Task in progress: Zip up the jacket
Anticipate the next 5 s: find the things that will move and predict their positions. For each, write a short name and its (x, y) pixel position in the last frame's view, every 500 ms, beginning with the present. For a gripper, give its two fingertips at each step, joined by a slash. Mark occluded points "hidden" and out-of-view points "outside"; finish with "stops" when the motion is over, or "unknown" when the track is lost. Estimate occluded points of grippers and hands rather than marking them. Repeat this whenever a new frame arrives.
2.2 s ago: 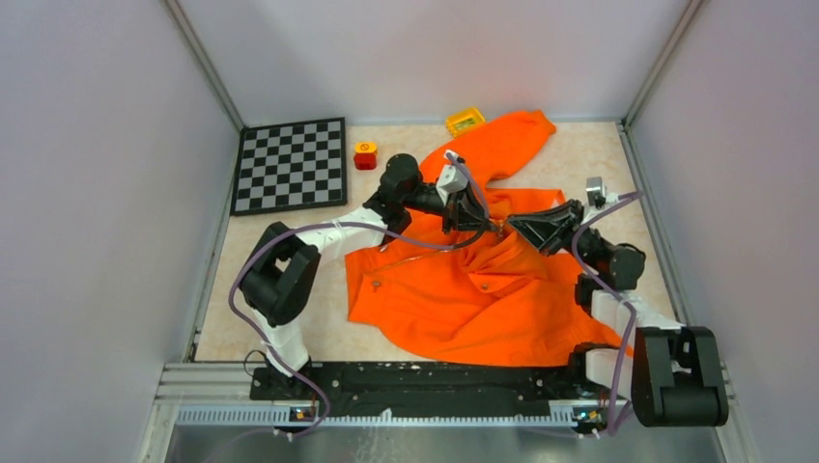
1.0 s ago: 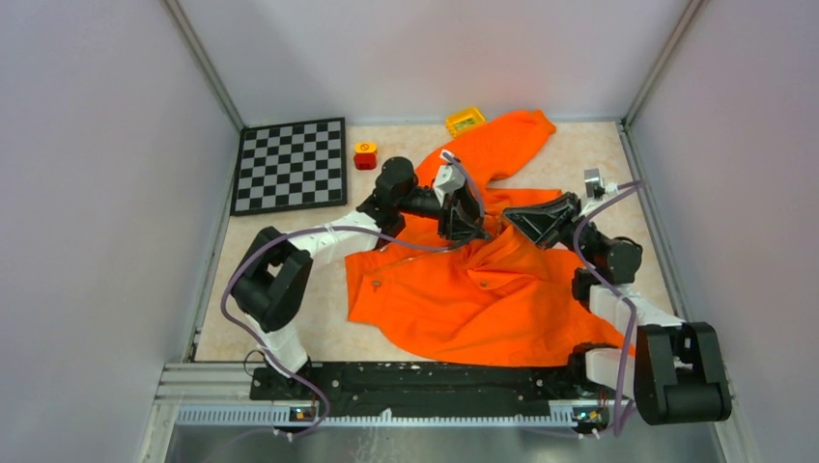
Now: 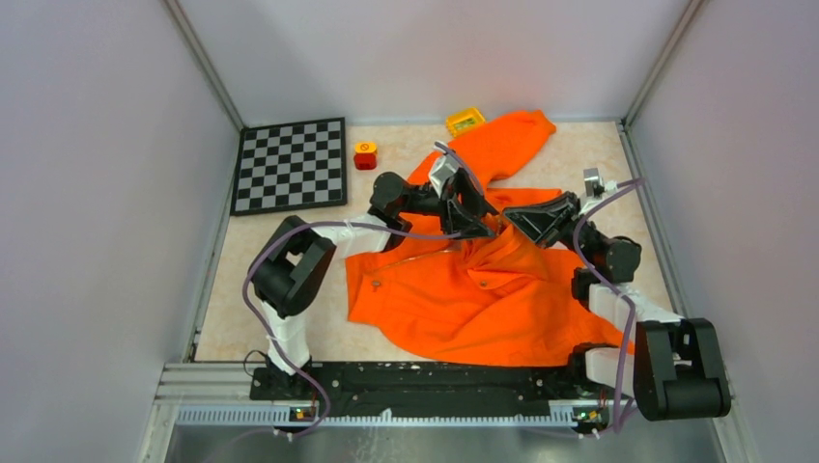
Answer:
robot's right gripper: (504, 208)/(504, 208) (504, 208)/(504, 208) (505, 207)/(505, 207) (511, 187)/(515, 184) (513, 204)/(519, 202) (499, 224)/(506, 221) (500, 216)/(504, 215) (500, 211)/(502, 210) (499, 215)/(503, 213) (501, 214)/(501, 214) (491, 203)/(491, 203)

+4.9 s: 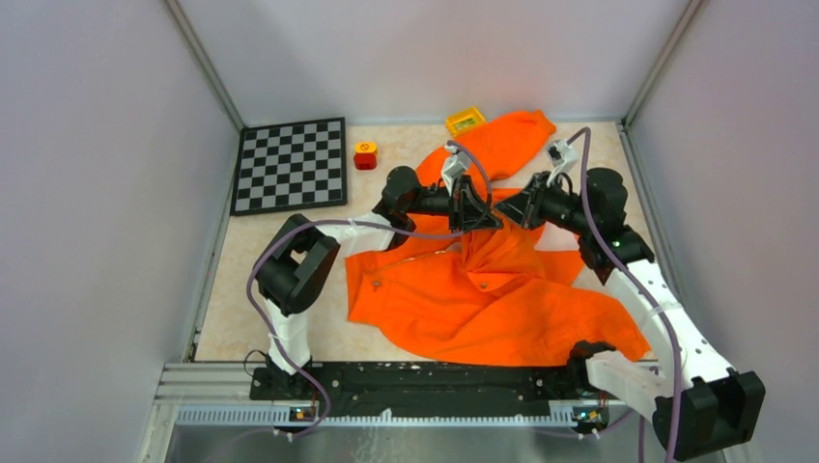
robot's left gripper: (504, 225)/(504, 225) (486, 212)/(486, 228) (470, 209)/(474, 216) (480, 220)/(484, 222) (491, 225)/(494, 227) (494, 221)/(495, 223) (495, 225)/(495, 225) (500, 236)/(500, 236) (455, 263)/(455, 263) (410, 268)/(410, 268) (380, 263)/(380, 263)
robot's right gripper: (494, 204)/(494, 204) (490, 207)/(490, 207) (496, 207)/(496, 207) (498, 200)/(498, 200) (498, 200)/(498, 200) (498, 200)/(498, 200) (499, 199)/(499, 199) (529, 171)/(529, 171) (583, 172)/(583, 172) (637, 192)/(637, 192) (636, 193)/(636, 193)

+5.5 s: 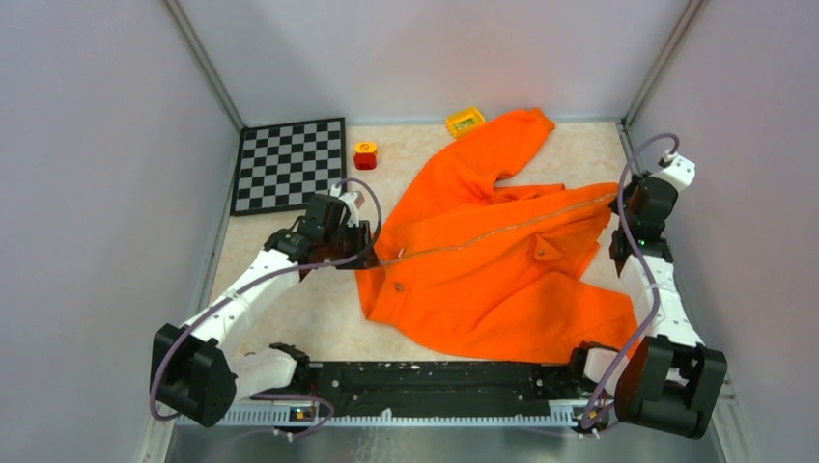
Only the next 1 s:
robot's left gripper: (366, 263)/(379, 263) (356, 208)/(389, 212) (308, 134)/(351, 142)
robot's right gripper: (628, 189)/(628, 189) (583, 167)/(620, 179) (618, 123)/(665, 130)

